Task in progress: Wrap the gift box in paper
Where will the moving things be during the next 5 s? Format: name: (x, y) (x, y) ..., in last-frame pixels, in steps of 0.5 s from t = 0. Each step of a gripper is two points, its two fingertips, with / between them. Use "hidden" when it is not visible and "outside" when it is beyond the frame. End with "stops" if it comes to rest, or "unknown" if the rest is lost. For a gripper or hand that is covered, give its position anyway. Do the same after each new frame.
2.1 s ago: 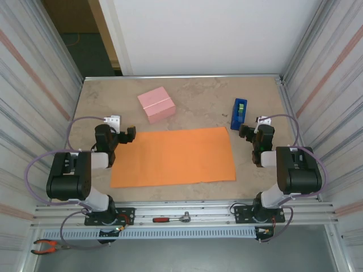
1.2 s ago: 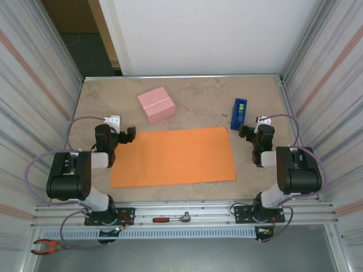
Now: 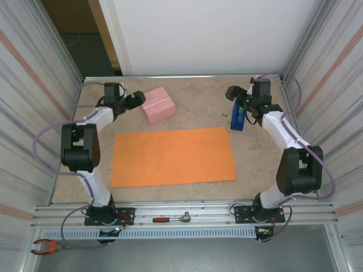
pink gift box: (157, 105) (165, 105) (172, 104) (176, 109) (176, 116) (175, 130) (173, 149) (173, 152) (172, 149) (171, 141) (170, 137)
orange wrapping paper: (173, 158) (173, 158) (173, 158) (173, 158) (173, 158) (173, 158) (173, 158) (173, 156) (172, 153) (170, 145) (170, 140)
robot's left gripper: (129, 103)/(143, 97) (152, 97)/(163, 93) (151, 104)/(162, 98) (164, 108)/(171, 104) (164, 112)/(170, 109) (160, 140)/(167, 138) (157, 157)/(165, 155) (147, 151)/(156, 146) (143, 151)/(152, 145) (140, 136)/(148, 130) (142, 132)/(151, 126)
robot's right gripper: (230, 92)/(245, 100) (204, 100)/(215, 105) (189, 96)/(200, 101) (184, 101)/(193, 106) (188, 108)/(193, 112) (184, 134)/(191, 135) (182, 149)/(189, 151) (188, 141)/(200, 145) (199, 148)/(202, 149) (195, 132)/(198, 133) (186, 125)/(196, 129)

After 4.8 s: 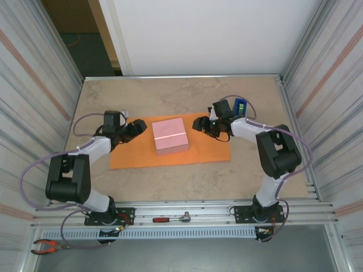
robot's left gripper: (136, 132)/(145, 126) (153, 139)/(161, 135) (157, 135)/(163, 131) (159, 135)/(165, 131) (159, 136)/(166, 133) (159, 135)/(166, 132) (159, 135)/(166, 132) (159, 135)/(166, 132) (152, 133)/(160, 128) (154, 134)/(163, 130) (154, 134)/(163, 130)
robot's right gripper: (193, 127)/(202, 131) (181, 133)/(191, 136) (184, 133)/(189, 135) (187, 134)/(191, 135) (187, 133)/(191, 135) (188, 134)/(191, 135) (188, 134)/(192, 136) (187, 134)/(193, 137) (214, 137)/(225, 145) (220, 153)/(230, 160) (214, 153)/(224, 159)

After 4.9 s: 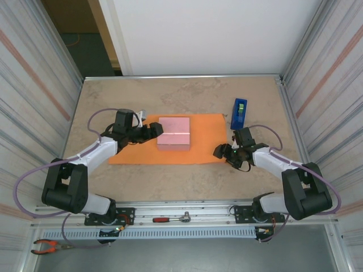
orange wrapping paper: (169, 139) (167, 139) (163, 138) (155, 137) (154, 137) (154, 137) (153, 137) stops
robot's left gripper: (154, 134)/(163, 130) (154, 131)/(164, 127) (155, 123)/(165, 120) (165, 120)/(175, 117) (169, 124)/(179, 121) (170, 123)/(179, 120) (177, 124)/(177, 124) (167, 128)/(167, 128) (161, 127)/(165, 127) (153, 122)/(166, 119) (156, 132)/(167, 130)
robot's right gripper: (215, 154)/(225, 160) (211, 137)/(219, 141) (200, 140)/(200, 140) (181, 144)/(182, 144) (177, 145)/(177, 145) (175, 145)/(176, 145) (172, 146)/(179, 144) (181, 130)/(185, 131) (174, 135)/(175, 135) stops

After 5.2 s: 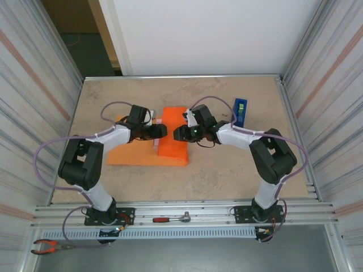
pink gift box: (171, 135) (174, 138) (177, 137) (180, 135) stops
orange wrapping paper: (151, 138) (155, 142) (158, 140) (160, 138) stops
robot's left gripper: (156, 134)/(166, 133) (159, 138)/(167, 135) (165, 133)/(172, 130) (165, 123)/(176, 119) (164, 125)/(176, 122) (165, 129)/(174, 127) (165, 129)/(173, 127) (164, 130)/(171, 128) (160, 131)/(171, 128) (163, 132)/(173, 129) (164, 132)/(171, 129)
robot's right gripper: (173, 136)/(178, 137) (185, 134)/(190, 136) (183, 130)/(186, 131) (182, 132)/(184, 132) (180, 133)/(182, 134) (178, 133)/(180, 133) (180, 130)/(183, 131) (181, 131)/(182, 132) (181, 132)/(182, 133) (181, 132)/(182, 133) (185, 123)/(188, 124)

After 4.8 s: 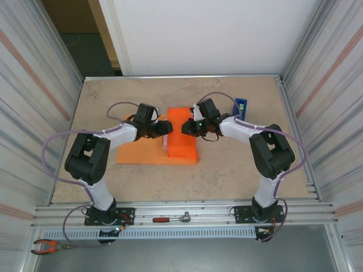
robot's left gripper: (164, 132)/(172, 129) (164, 132)/(171, 129) (164, 132)/(171, 129) (154, 131)/(162, 127) (116, 146)/(125, 137) (122, 147)/(131, 138) (139, 133)/(148, 126) (128, 133)/(139, 125) (116, 155)/(129, 146) (134, 147)/(147, 140) (132, 128)/(141, 122)
robot's right gripper: (182, 131)/(183, 131) (187, 121)/(187, 121) (182, 126)/(182, 126) stops

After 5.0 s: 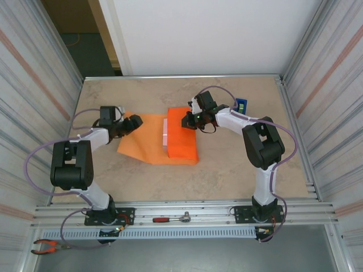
orange wrapping paper: (161, 137) (162, 137) (162, 136) (170, 136) (177, 135) stops
robot's left gripper: (132, 128)/(142, 122) (129, 132)/(134, 128) (128, 137)/(129, 135) (144, 131)/(144, 131) (176, 134)/(176, 134) (188, 135)/(188, 135) (188, 137)/(189, 137) (188, 137)/(189, 137) (188, 137)/(189, 137) (188, 137)/(189, 137) (188, 137)/(193, 135)
robot's right gripper: (181, 126)/(181, 126) (181, 126)/(181, 126) (181, 126)/(181, 126) (181, 126)/(181, 126) (181, 126)/(181, 126) (181, 126)/(181, 126) (181, 126)/(181, 126) (182, 124)/(183, 124) (189, 110)/(198, 116) (183, 122)/(195, 129) (186, 125)/(194, 129)

